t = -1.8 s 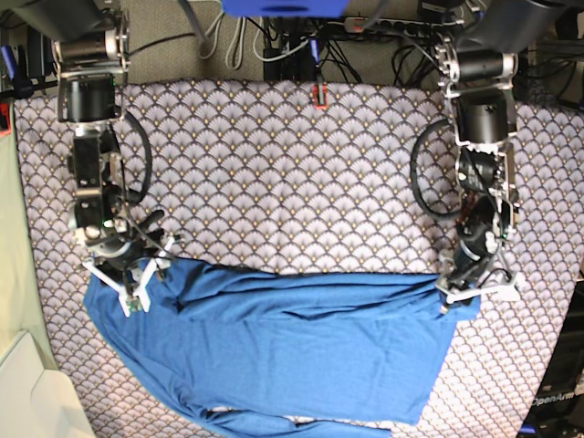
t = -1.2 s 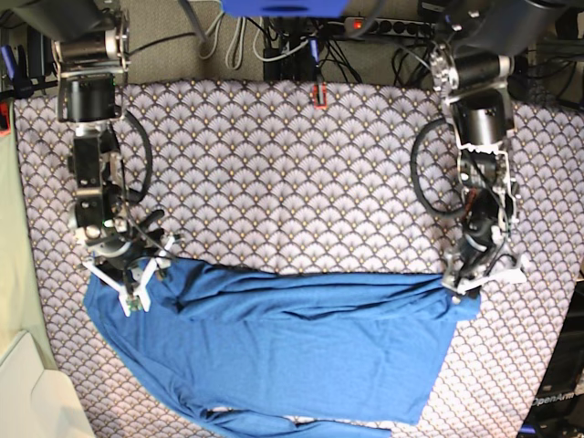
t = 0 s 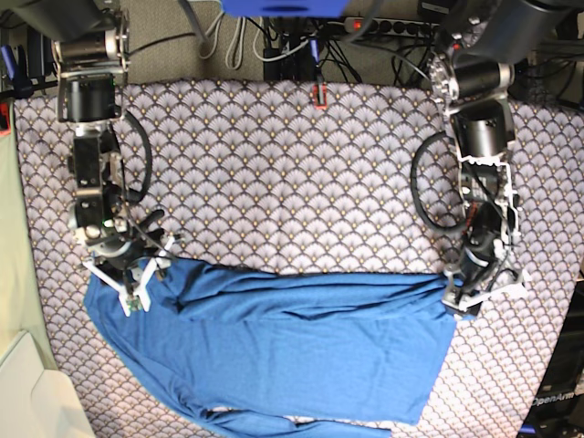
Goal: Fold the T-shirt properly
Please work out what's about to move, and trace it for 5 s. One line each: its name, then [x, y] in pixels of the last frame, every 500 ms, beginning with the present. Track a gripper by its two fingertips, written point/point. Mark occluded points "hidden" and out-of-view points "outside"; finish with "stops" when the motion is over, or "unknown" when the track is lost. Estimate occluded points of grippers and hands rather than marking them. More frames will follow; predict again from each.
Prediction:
robot's left gripper: [465, 290]/[455, 318] [466, 288]/[455, 316] [467, 280]/[457, 308] [469, 290]/[459, 318] [463, 282]/[453, 311] [460, 292]/[456, 304] [458, 298]/[458, 299] [455, 318]/[454, 319] [421, 308]/[419, 313] [372, 315]/[365, 316] [399, 293]/[393, 293]

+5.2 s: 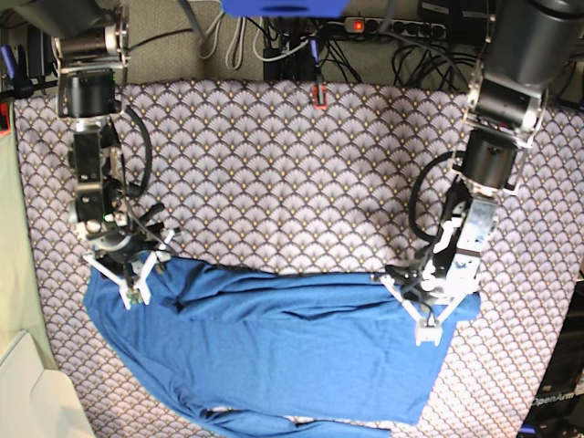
robot's left gripper: [412, 291]/[406, 290] [420, 296]/[414, 295] [421, 287]/[415, 286] [421, 300]/[414, 299] [423, 342]/[417, 341] [431, 323]/[423, 321] [443, 286]/[406, 282] [464, 266]/[428, 270] [467, 272]/[431, 278] [469, 282]/[435, 289] [452, 285]/[440, 287]
robot's right gripper: [164, 266]/[139, 272] [164, 260]/[140, 267] [159, 260]/[135, 267] [160, 260]/[135, 266] [156, 247]/[131, 255] [155, 252]/[131, 259] [136, 254]/[105, 259] [139, 253]/[108, 258] [139, 255]/[108, 260] [135, 252]/[105, 257] [134, 253]/[104, 258]

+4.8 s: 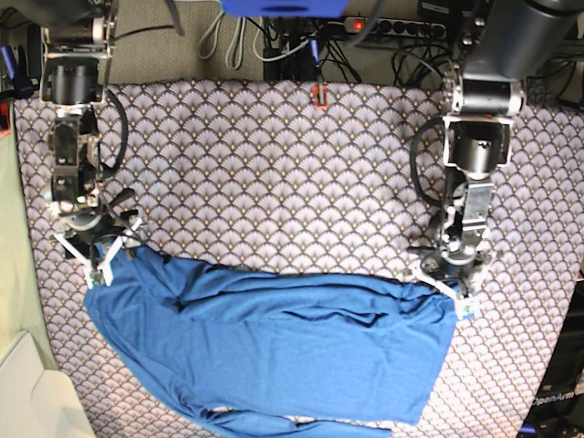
blue long-sleeved T-shirt: [276, 341] [276, 340] [273, 336] [270, 332] [269, 304] [268, 276] [267, 260] [267, 247] [266, 240] [266, 230] [266, 226]
robot's left gripper: [454, 285]/[440, 287] [451, 285]/[448, 286] [459, 287]/[456, 287] [462, 288]/[459, 288] [467, 264]/[463, 264] [484, 225]/[480, 225] [487, 202]/[484, 201] [491, 189]/[488, 188] [497, 169]/[494, 168] [496, 152]/[493, 151] [496, 152]/[493, 151]
robot's right gripper: [134, 253]/[104, 258] [136, 246]/[106, 251] [119, 247]/[117, 248] [105, 226]/[102, 226] [105, 197]/[102, 199] [97, 152]/[95, 153] [102, 131]/[100, 133] [86, 137]/[83, 138] [93, 130]/[90, 131] [84, 123]/[81, 125] [83, 122]/[81, 123]

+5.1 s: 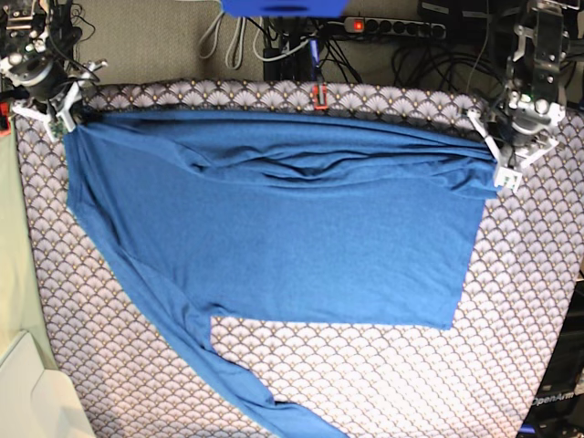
robot's left gripper: [498, 152]/[491, 150] [512, 149]/[480, 138] [543, 171]/[510, 162] [558, 247]/[523, 244] [513, 300]/[479, 301] [476, 318]/[444, 318] [472, 320]/[441, 321] [466, 320]/[437, 324] [458, 312]/[428, 316] [458, 302]/[429, 305] [452, 300]/[435, 302]
robot's right gripper: [82, 117]/[79, 118] [87, 112]/[66, 123] [68, 125]/[42, 137] [46, 178]/[19, 188] [75, 231]/[49, 240] [101, 265]/[77, 274] [130, 276]/[105, 283] [143, 286]/[119, 292] [144, 291]/[119, 297] [135, 289]/[111, 295] [146, 295]/[121, 300]

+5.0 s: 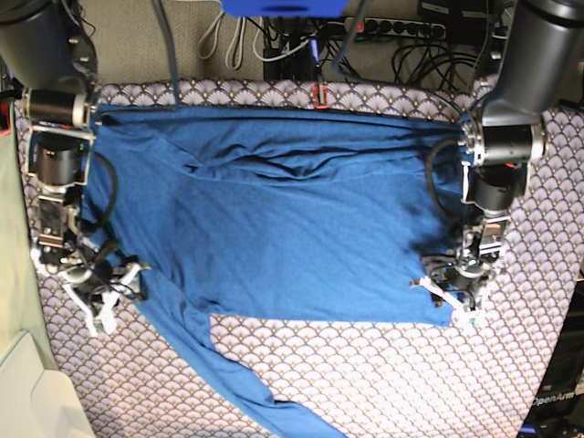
blue long-sleeved T-shirt: [265, 224] [265, 224] [265, 224] [264, 224] [264, 223] [263, 214] [263, 205] [262, 197] [257, 187] stops
robot's left gripper: [452, 300]/[435, 302] [451, 300]/[436, 302] [444, 301]/[442, 301] [444, 307]/[442, 307] [443, 320]/[441, 320] [439, 310]/[437, 310] [465, 280]/[463, 280] [461, 251]/[459, 250] [476, 225]/[474, 225] [479, 218]/[477, 217] [492, 194]/[456, 188]
robot's right gripper: [146, 295]/[121, 300] [136, 282]/[112, 285] [127, 284]/[125, 284] [122, 289]/[121, 289] [106, 281]/[106, 282] [95, 264]/[94, 264] [93, 225]/[92, 226] [95, 189]/[94, 189] [92, 180]/[91, 180] [94, 165]/[93, 166] [90, 150]/[86, 152]

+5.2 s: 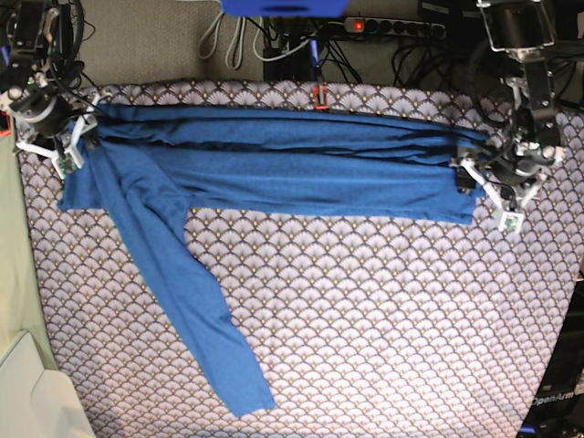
blue long-sleeved T-shirt: [256, 183] [256, 183] [256, 183] [256, 183] [256, 183] [256, 183] [256, 183] [259, 180] [264, 175] [267, 173] [268, 172]
robot's left gripper: [497, 196]/[460, 190] [521, 206]/[483, 202] [529, 211]/[491, 209] [542, 229]/[492, 226] [542, 230]/[492, 227] [545, 221]/[496, 222] [543, 213]/[494, 213] [544, 209]/[495, 209] [545, 212]/[495, 212] [547, 218]/[496, 217] [547, 218]/[497, 217]
robot's right gripper: [98, 143]/[78, 155] [93, 161]/[68, 177] [101, 241]/[76, 258] [162, 290]/[136, 303] [179, 310]/[152, 315] [184, 294]/[157, 298] [169, 296]/[168, 296] [186, 288]/[185, 289] [230, 234]/[229, 235] [281, 194]/[279, 195] [306, 182]/[304, 183]

